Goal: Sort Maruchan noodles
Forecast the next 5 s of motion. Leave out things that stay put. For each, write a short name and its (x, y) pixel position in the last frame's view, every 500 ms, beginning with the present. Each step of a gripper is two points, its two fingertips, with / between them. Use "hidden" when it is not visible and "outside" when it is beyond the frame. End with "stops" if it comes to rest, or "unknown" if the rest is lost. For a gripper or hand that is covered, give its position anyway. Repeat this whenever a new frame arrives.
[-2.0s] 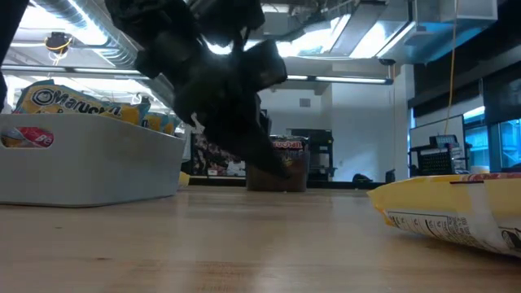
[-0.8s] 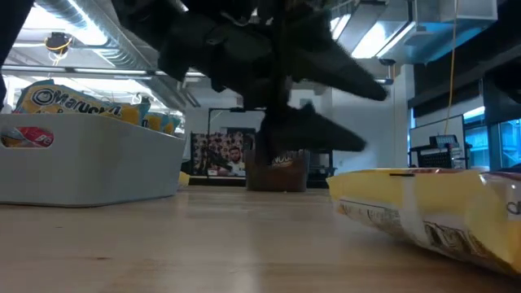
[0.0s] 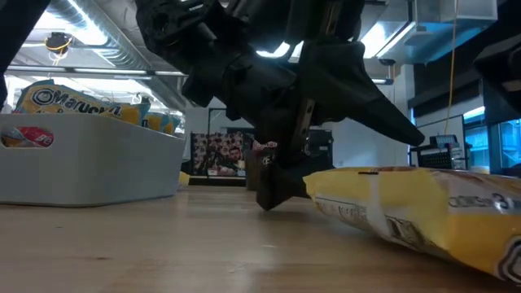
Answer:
yellow Maruchan ramen packet: (430, 216) (436, 215) (436, 213) (423, 213) (421, 215) (407, 197) (382, 200) (380, 199) (384, 196) (388, 193) (383, 180)
robot's left gripper: (384, 209)/(423, 139) (380, 202)/(415, 110) (383, 209)/(424, 136) (351, 200)/(384, 133) (336, 170)/(366, 103) (295, 188)/(318, 193) (284, 134)/(297, 122) (316, 169)/(347, 164) (314, 204)/(343, 220) (308, 208)/(334, 229) (309, 205)/(336, 226)
robot's right gripper: outside/(515, 208) outside/(515, 207) outside/(458, 178) outside/(461, 99) outside outside/(512, 201) (479, 142)/(455, 146) (374, 125)/(381, 161) (380, 136)/(389, 175) (382, 166)/(393, 213) (359, 147)/(369, 203)

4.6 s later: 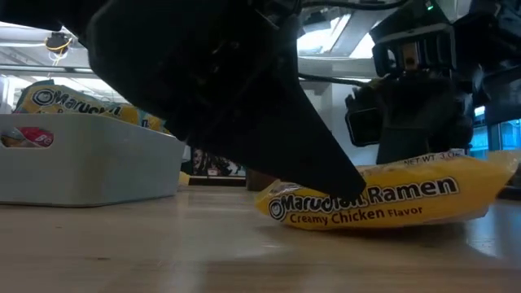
yellow Maruchan ramen packet: (389, 192) (381, 177) (394, 142) (493, 24) hidden hidden hidden hidden hidden hidden hidden
robot's left gripper: (308, 208)/(334, 229) (309, 203)/(336, 225) (303, 118)/(318, 104) (297, 81)/(298, 56) (299, 81)/(301, 53) (308, 91)/(309, 60) (309, 92)/(310, 60) (310, 92)/(311, 60) (306, 80)/(301, 39) (292, 89)/(272, 52) (297, 93)/(282, 63)
robot's right gripper: (385, 175)/(398, 223) (356, 150)/(367, 202) (361, 122)/(364, 147) outside outside outside outside outside outside outside outside

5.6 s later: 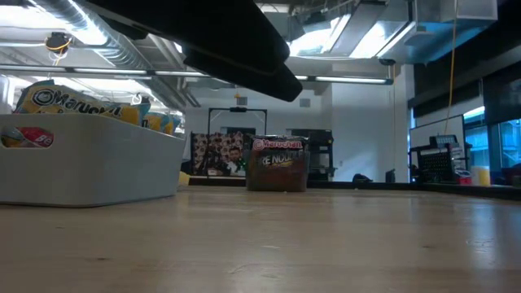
yellow Maruchan ramen packet: hidden hidden hidden hidden hidden hidden hidden (519, 57) (494, 50) (415, 37) (313, 15)
robot's left gripper: (298, 94)/(285, 66) (298, 94)/(285, 66) (298, 94)/(281, 64) (299, 96)/(283, 67) (301, 97)/(287, 71) (303, 97)/(289, 72) (303, 96)/(289, 72) (303, 96)/(289, 72) (302, 91)/(295, 72) (258, 31)/outside outside

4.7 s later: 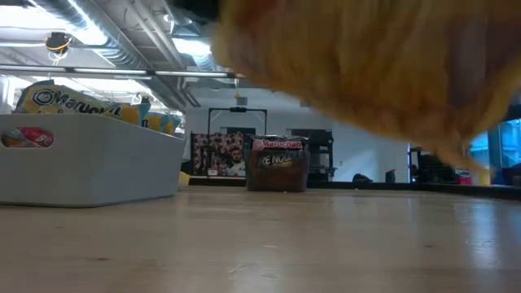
yellow Maruchan ramen packet: (374, 33) (273, 4) (240, 4) (252, 28) (263, 33) (273, 37) (269, 41) (326, 12) hidden hidden hidden
robot's left gripper: (263, 22)/outside outside outside (269, 47)/(265, 21) (261, 84)/(262, 68) (287, 54)/(288, 34) (286, 57)/(287, 36) (234, 23)/outside (237, 46)/(220, 25) (249, 53)/(234, 32) (264, 43)/(250, 14)
robot's right gripper: outside outside outside outside/(342, 31) outside/(301, 19) outside/(272, 44) (269, 14)/(270, 30) outside/(328, 0) outside outside outside

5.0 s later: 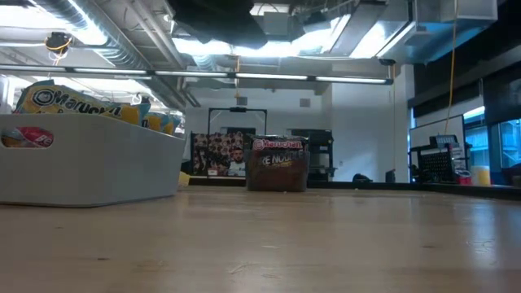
white plastic bin of noodle packets: (85, 158) (85, 158) (85, 158) (85, 158) (85, 158) (85, 158) (85, 158) (76, 157) (60, 154) (50, 154) (50, 154)
robot's left gripper: (264, 43)/(250, 14) (285, 39)/(281, 11) (284, 36)/(281, 7) (148, 36)/(137, 22) (138, 79)/(138, 79) (136, 97)/(130, 94) (166, 114)/(167, 119) (163, 142)/(160, 138) (133, 136)/(123, 124) (167, 89)/(167, 85) (146, 142)/(154, 143)
robot's right gripper: outside outside outside (422, 2)/(416, 35) (302, 100)/(308, 110) (299, 168)/(305, 163) (289, 165)/(297, 161) (290, 166)/(299, 166) (290, 166)/(298, 165) (287, 163)/(296, 163) (284, 160)/(292, 162)

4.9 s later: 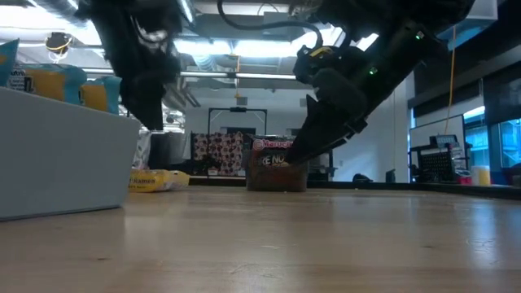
yellow Maruchan ramen packet: (156, 181) (185, 183) (220, 185) (270, 190) (287, 192) (286, 192) (292, 191) (299, 176) (303, 167) (328, 151) (368, 122)
robot's left gripper: (152, 130)/(159, 130) (154, 177)/(160, 179) (211, 177)/(214, 172) (276, 181)/(277, 178) (250, 139)/(247, 132) (243, 174)/(240, 171) (238, 203)/(236, 204) (242, 201)/(240, 202) (253, 191)/(252, 191) (252, 176)/(249, 174) (238, 153)/(232, 147)
robot's right gripper: (285, 162)/(293, 164) (284, 160)/(292, 162) (317, 129)/(322, 133) (341, 156)/(348, 162) (335, 141)/(344, 167) (320, 160)/(335, 187) (298, 178)/(316, 205) (289, 170)/(306, 200) (274, 134)/(286, 172) (280, 155)/(285, 169) (342, 105)/(341, 123)

